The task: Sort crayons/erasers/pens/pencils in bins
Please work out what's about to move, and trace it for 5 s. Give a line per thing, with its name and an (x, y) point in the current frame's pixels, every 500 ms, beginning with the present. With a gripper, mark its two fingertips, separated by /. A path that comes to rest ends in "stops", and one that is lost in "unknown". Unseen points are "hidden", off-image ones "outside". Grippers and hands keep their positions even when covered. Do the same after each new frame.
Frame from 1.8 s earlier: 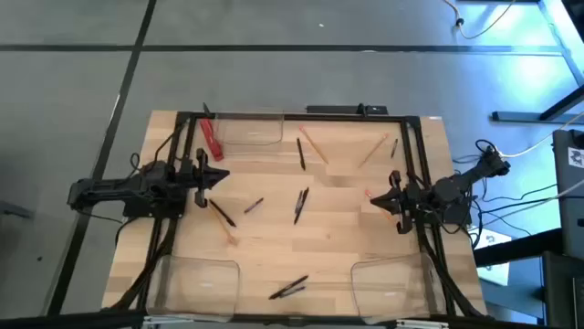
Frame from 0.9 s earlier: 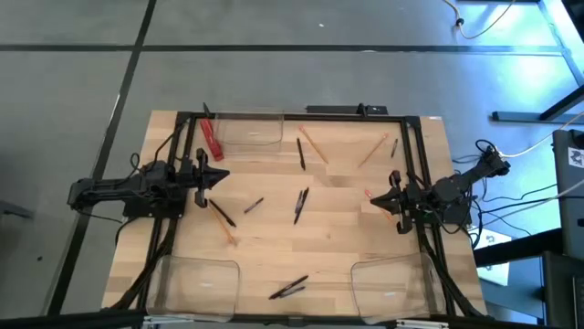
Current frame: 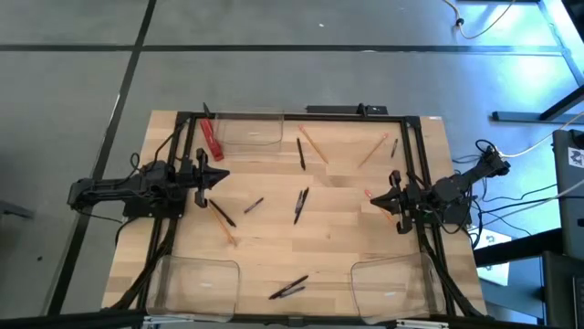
robot's left gripper: (230, 174)/(230, 174) (226, 168)/(226, 168) (223, 149)/(223, 149) (245, 173)/(245, 173) (249, 180)/(249, 180) (251, 182)/(251, 182) (253, 187)/(255, 192) (251, 195)/(255, 202) (251, 206)/(253, 213) stops

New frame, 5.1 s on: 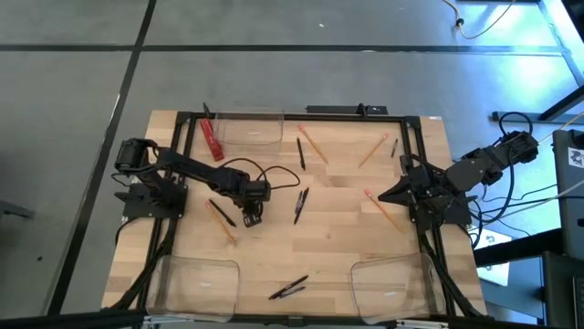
robot's left gripper: (253, 203)/(255, 210) (250, 205)/(252, 210) (252, 205)/(252, 206) (253, 205)/(253, 205) (257, 200)/(257, 200) (259, 167)/(259, 167) (250, 124)/(250, 124) (254, 127)/(254, 127) (255, 128)/(255, 128) (256, 133)/(256, 133) (257, 139)/(257, 139)
robot's right gripper: (378, 200)/(378, 198) (378, 200)/(378, 198) (378, 199)/(378, 198) (378, 199)/(378, 198) (378, 199)/(378, 198) (376, 190)/(376, 189) (376, 178)/(376, 177) (374, 163)/(374, 162) (355, 155)/(355, 154) (328, 158)/(328, 157) (322, 163)/(322, 162)

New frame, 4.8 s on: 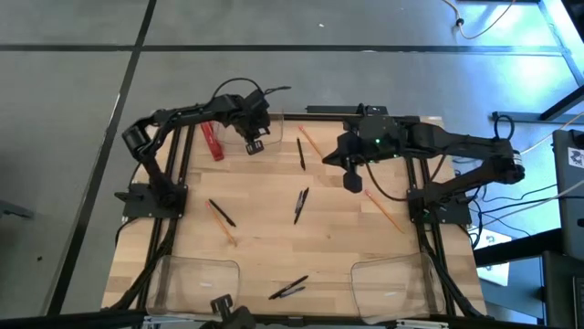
robot's left gripper: (257, 138)/(257, 138) (256, 141)/(256, 141) (255, 140)/(255, 140) (253, 137)/(254, 140) (254, 132)/(256, 136) (243, 150)/(246, 153) (233, 188)/(235, 193) (228, 206)/(228, 211) (226, 215)/(226, 220) (227, 212)/(227, 217) (230, 211)/(229, 216)
robot's right gripper: (322, 163)/(322, 162) (322, 163)/(322, 162) (321, 163)/(321, 162) (321, 162)/(321, 161) (321, 162)/(321, 161) (321, 163)/(321, 161) (321, 164)/(321, 162) (322, 171)/(322, 170) (322, 171)/(322, 170) (322, 172)/(322, 171) (323, 177)/(323, 176)

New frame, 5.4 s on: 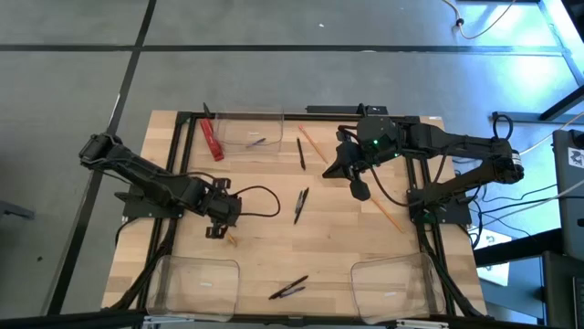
robot's left gripper: (231, 209)/(230, 214) (231, 210)/(231, 214) (233, 211)/(232, 217) (230, 218)/(228, 224) (231, 220)/(229, 226) (231, 220)/(229, 225) (230, 219)/(228, 224) (231, 217)/(228, 222) (230, 220)/(227, 224) stops

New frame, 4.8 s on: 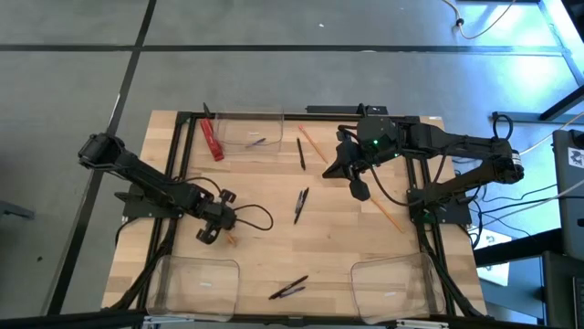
robot's left gripper: (230, 221)/(228, 225) (230, 221)/(230, 222) (244, 219)/(244, 220) (251, 218)/(251, 219) (243, 215)/(243, 215) stops

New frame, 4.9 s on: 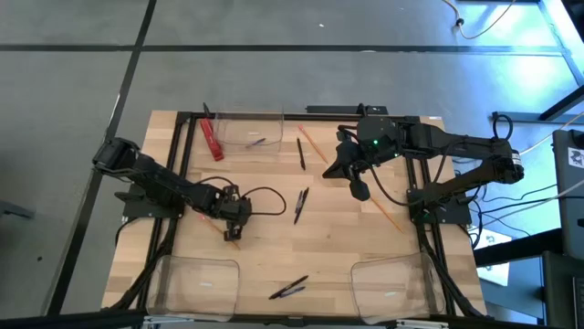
black pen: hidden hidden hidden (224, 225) (216, 239) (220, 272) hidden hidden hidden hidden hidden
robot's left gripper: (242, 215)/(242, 216) (244, 216)/(244, 217) (247, 213)/(247, 214) (247, 215)/(247, 216) (239, 238)/(239, 239) (224, 272)/(225, 273) (221, 284)/(221, 285) (215, 286)/(215, 287) (217, 284)/(217, 285) stops

